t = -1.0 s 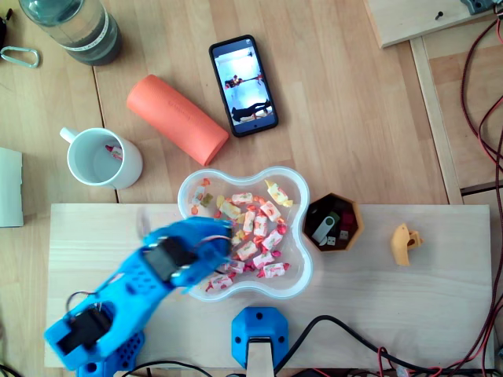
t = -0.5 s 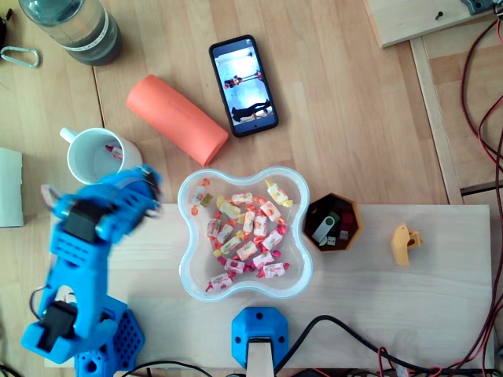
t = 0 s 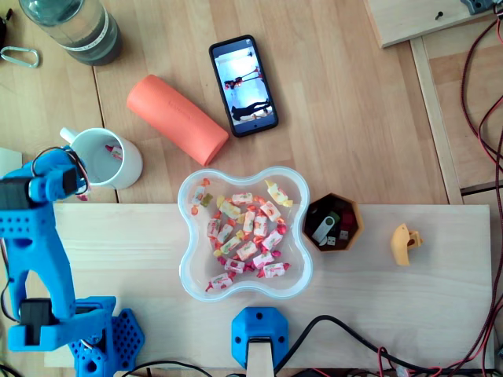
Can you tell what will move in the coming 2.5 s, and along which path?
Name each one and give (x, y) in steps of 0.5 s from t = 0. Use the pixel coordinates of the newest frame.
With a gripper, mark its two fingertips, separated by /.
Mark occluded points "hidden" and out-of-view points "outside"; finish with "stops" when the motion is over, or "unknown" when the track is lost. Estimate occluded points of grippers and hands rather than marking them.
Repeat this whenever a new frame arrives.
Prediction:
pink and white wrapped candy: (83, 189) (83, 174) hidden (102, 167) stops
gripper: (76, 166)/(76, 166) (81, 155)/(82, 155) (79, 141)/(79, 141) (78, 141)/(93, 136) (70, 138)/(107, 116) (3, 133)/(4, 92)

